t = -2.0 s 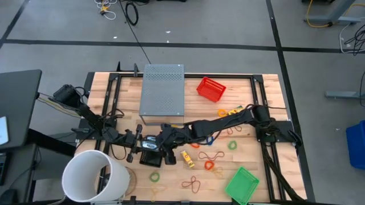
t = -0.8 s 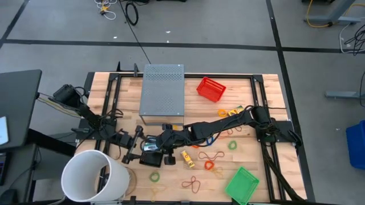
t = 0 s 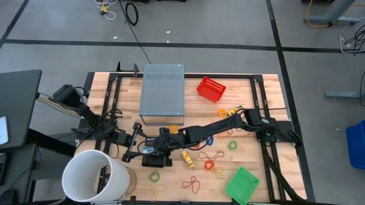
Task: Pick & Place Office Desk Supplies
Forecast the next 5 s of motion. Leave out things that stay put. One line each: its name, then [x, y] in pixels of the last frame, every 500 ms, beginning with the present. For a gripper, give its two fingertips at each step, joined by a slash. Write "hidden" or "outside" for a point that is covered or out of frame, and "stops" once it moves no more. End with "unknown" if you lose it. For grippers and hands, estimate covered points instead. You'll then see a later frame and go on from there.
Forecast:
robot's left gripper: [151, 139]/[147, 154] [151, 139]/[147, 154] [151, 139]/[147, 154] [159, 145]/[154, 159] [166, 133]/[162, 146] [168, 123]/[164, 135] [167, 125]/[163, 137] stops
robot's right gripper: [154, 152]/[154, 149] [154, 152]/[154, 144] [154, 153]/[154, 144] [167, 154]/[167, 145] [172, 155]/[173, 147] [205, 134]/[207, 127] [217, 129]/[220, 123] [225, 124]/[230, 119] [229, 121]/[233, 116] [231, 120]/[236, 114] [230, 119]/[234, 113]

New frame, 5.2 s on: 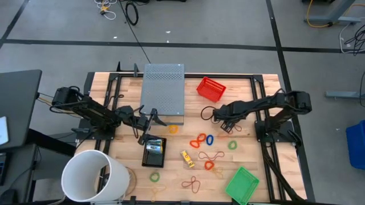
yellow and green battery pack: hidden hidden hidden hidden hidden [186, 147] [178, 147] [177, 147] stops
robot's left gripper: [167, 126]/[162, 139] [167, 126]/[162, 139] [167, 126]/[162, 139] [167, 126]/[162, 139] [166, 132]/[159, 144] [166, 135]/[158, 146] [171, 141]/[163, 153] [174, 139]/[167, 151] [175, 139]/[168, 150] [174, 140]/[172, 145] [174, 142]/[172, 146]
robot's right gripper: [230, 121]/[235, 115] [232, 118]/[234, 116] [224, 125]/[224, 125] [207, 132]/[207, 132] [197, 138]/[197, 138] [187, 147]/[187, 147] [182, 149]/[182, 149] [181, 148]/[181, 148] [179, 146]/[179, 146] stops

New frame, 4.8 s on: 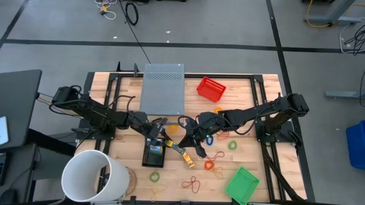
yellow and green battery pack: [175, 146] [173, 148] [163, 137] [156, 138] [155, 142] [156, 142] [156, 142] [155, 142] [155, 145] [155, 151] [154, 153]
robot's left gripper: [173, 142]/[171, 146] [173, 143]/[171, 148] [164, 134]/[162, 139] [155, 136]/[153, 140] [154, 141]/[152, 145] [154, 140]/[153, 144] [154, 140]/[153, 144] [154, 140]/[153, 145] [154, 144]/[147, 157] stops
robot's right gripper: [179, 147]/[178, 146] [180, 153]/[177, 147] [182, 155]/[178, 148] [182, 155]/[179, 149] [174, 150]/[173, 142] [167, 149]/[166, 138] [158, 151]/[158, 140] [157, 146]/[157, 142] [157, 149]/[157, 144] [159, 158]/[159, 154] [158, 157]/[158, 153]

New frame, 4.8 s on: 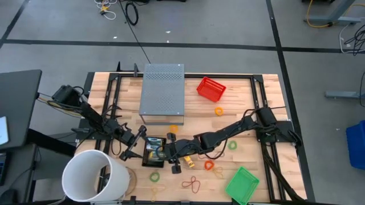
narrow yellow packet: [188, 159] [188, 159] [188, 159] [188, 159] hidden hidden hidden hidden [173, 163] [157, 163] [155, 163]
robot's right gripper: [158, 159]/[158, 155] [157, 156]/[156, 152] [158, 155]/[157, 150] [158, 157]/[157, 149] [174, 158]/[174, 150] [184, 161]/[186, 154] [186, 164]/[188, 157] [186, 160]/[186, 159] [173, 164]/[173, 163] [158, 165]/[158, 164] [156, 165]/[156, 164]

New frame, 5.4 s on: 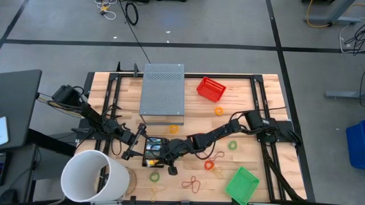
red hair tie: [201, 137] hidden [201, 137] [201, 137] [201, 137] [201, 137] [201, 137] hidden hidden hidden [197, 129]
robot's left gripper: [153, 143]/[146, 156] [153, 143]/[146, 156] [153, 143]/[146, 156] [154, 142]/[147, 156] [154, 139]/[149, 153] [154, 138]/[149, 152] [154, 138]/[149, 153] [157, 140]/[151, 153] [163, 137]/[159, 151] [165, 133]/[161, 147] [167, 129]/[164, 143]
robot's right gripper: [155, 163]/[154, 162] [155, 164]/[154, 158] [156, 168]/[154, 161] [167, 169]/[165, 162] [164, 167]/[162, 160] [163, 170]/[161, 163] [167, 160]/[166, 154] [195, 146]/[195, 139] [194, 150]/[193, 143] [197, 147]/[197, 141] [195, 137]/[195, 136]

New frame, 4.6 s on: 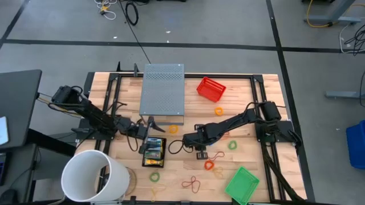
robot's right gripper: [197, 145]/[197, 142] [196, 131]/[196, 131] [209, 105]/[209, 104] [212, 92]/[212, 92] [211, 94]/[212, 90] [204, 109]/[206, 103] [201, 131]/[202, 125] [205, 130]/[206, 124] [204, 128]/[205, 127] [205, 105]/[205, 105] [214, 89]/[214, 89]

